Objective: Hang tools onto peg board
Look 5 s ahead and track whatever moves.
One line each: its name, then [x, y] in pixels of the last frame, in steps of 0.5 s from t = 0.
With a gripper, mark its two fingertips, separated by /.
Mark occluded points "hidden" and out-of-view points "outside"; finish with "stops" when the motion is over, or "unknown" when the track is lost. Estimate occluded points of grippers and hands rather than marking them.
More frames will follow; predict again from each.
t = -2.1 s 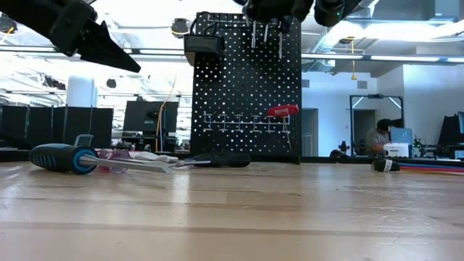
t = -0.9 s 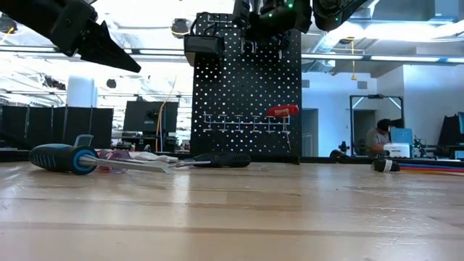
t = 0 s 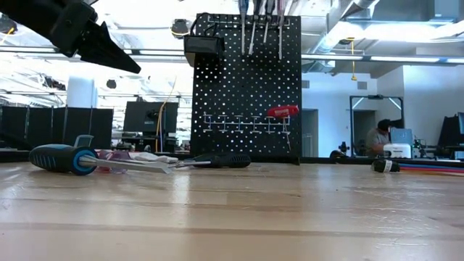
small black ribbed screwdriver: [215, 161] [215, 161] [214, 161] [211, 161] [208, 162] [203, 162] [198, 162] [201, 161] [204, 159] [229, 104] [262, 76]
robot's right gripper: outside [250, 62]/[252, 62] [218, 125]/[224, 122] [228, 143]/[229, 141] [224, 168]/[224, 164] [217, 163]/[218, 158] [210, 168]/[207, 160] [205, 161]/[204, 156] [199, 169]/[199, 165] [250, 84]/[248, 78] [274, 65]/[268, 59]

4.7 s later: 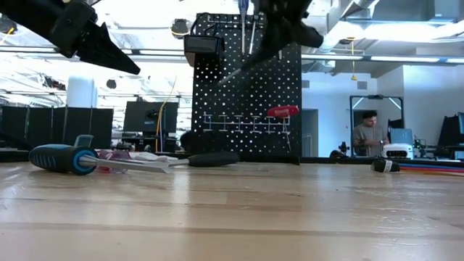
small black ribbed screwdriver: [245, 67] [273, 82] [271, 88] [269, 94] [267, 99] [260, 102] [254, 105] [254, 109] stops
robot's right gripper: [260, 59]/[257, 53] [277, 69]/[270, 64] [272, 73]/[266, 68] [273, 80]/[266, 76] [270, 84]/[260, 79] [266, 84]/[255, 79] [262, 89]/[255, 82] [256, 89]/[253, 87] [241, 78]/[242, 76] [247, 83]/[246, 82] [243, 85]/[244, 84]

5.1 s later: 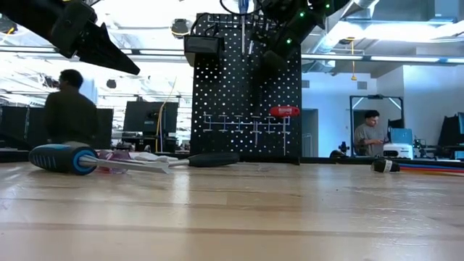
large black screwdriver: [199, 160] [199, 160] [199, 160] [200, 160] [196, 160] [185, 160] stops
red T-handle hex key: [229, 162] [229, 162] [229, 162] [229, 162] [229, 162] [229, 162] [229, 162] [248, 150] [257, 100] [255, 80] [246, 78]
robot's left gripper: [137, 68]/[137, 68] [137, 68]/[137, 68] [136, 69]/[136, 69] [137, 69]/[137, 69] [136, 69]/[136, 69] [136, 69]/[136, 69] [136, 70]/[136, 70] [137, 71]/[137, 71] [206, 85]/[208, 86] [229, 91]/[239, 87] [235, 84]/[240, 81]
robot's right gripper: [243, 84]/[243, 83] [234, 70]/[233, 68] [225, 98]/[223, 98] [207, 143]/[211, 142] [215, 153]/[217, 155] [204, 150]/[210, 148] [210, 165]/[211, 164] [237, 158]/[237, 158] [250, 100]/[250, 100] [241, 87]/[241, 87] [240, 88]/[240, 87]

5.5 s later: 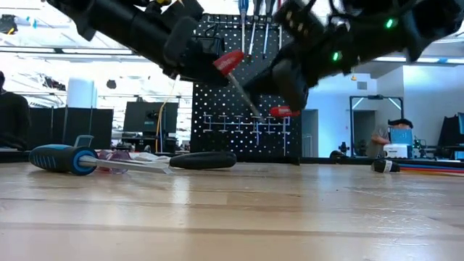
red T-handle hex key: [236, 78] [217, 101] [209, 111] [209, 112] [232, 83] [244, 81] [242, 87] [242, 99] [241, 115] [241, 124] [240, 124]
robot's left gripper: [218, 82]/[219, 82] [193, 103]/[193, 103] [191, 108]/[191, 108] [191, 108]/[191, 108] [159, 111]/[162, 113] [159, 106]/[161, 109] [159, 106]/[162, 109] [160, 106]/[163, 108] [160, 105]/[163, 108] [157, 110]/[158, 112] [151, 135]/[150, 138]
robot's right gripper: [234, 93]/[238, 88] [219, 60]/[223, 69] [194, 87]/[196, 91] [200, 94]/[201, 95] [238, 50]/[241, 51] [242, 69]/[245, 69] [239, 75]/[242, 76] [238, 91]/[241, 92] [233, 83]/[244, 84] [227, 46]/[236, 49] [218, 84]/[223, 86]

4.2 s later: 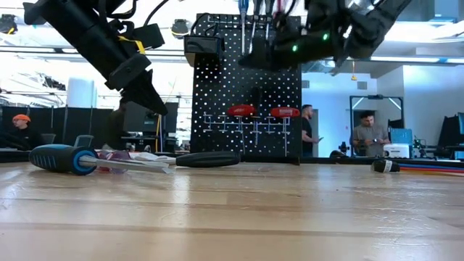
blue and black screwdriver: [91, 160] [91, 160] [91, 160] [80, 161] [33, 167] [4, 181] hidden hidden [40, 172] [107, 165] [103, 161]
clear and red screwdriver: [123, 161] [123, 161] [123, 161] [117, 161] [93, 161] [86, 161] [55, 161] [43, 162] stops
robot's left gripper: [160, 106]/[163, 108] [147, 119]/[147, 123] [149, 140]/[149, 143] [136, 151]/[131, 153] [101, 139]/[89, 142] [63, 141]/[46, 142] outside outside outside [82, 168]/[82, 168] [52, 106]/[52, 106]
robot's right gripper: [232, 65]/[243, 67] [224, 68]/[232, 69] [208, 77]/[215, 79] [203, 99]/[212, 101] [203, 100]/[212, 102] [194, 87]/[198, 93] [157, 104]/[164, 104] [142, 75]/[151, 83] [117, 50]/[130, 68] [147, 125]/[166, 132] [102, 155]/[123, 153]

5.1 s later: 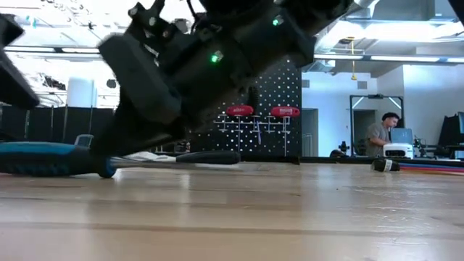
blue and black screwdriver: [98, 161] [129, 158] [186, 90] [232, 7] [229, 2] [233, 3] [232, 5] [230, 6] [229, 9] [228, 13] [225, 14]
clear and red screwdriver: [45, 162] [65, 160] [88, 159] stops
robot's left gripper: [38, 105]/[38, 105] [27, 102]/[27, 102] [34, 70]/[34, 70] [100, 79]/[100, 79] [94, 84]/[94, 84] stops
robot's right gripper: [98, 156]/[118, 154] [139, 179]/[144, 177] [186, 94]/[188, 95] [214, 4]/[214, 5] outside [228, 14]/[229, 15] [226, 15]/[227, 16] [224, 17]/[225, 18] [225, 25]/[227, 26] [216, 40]/[224, 45] [212, 36]/[223, 43]

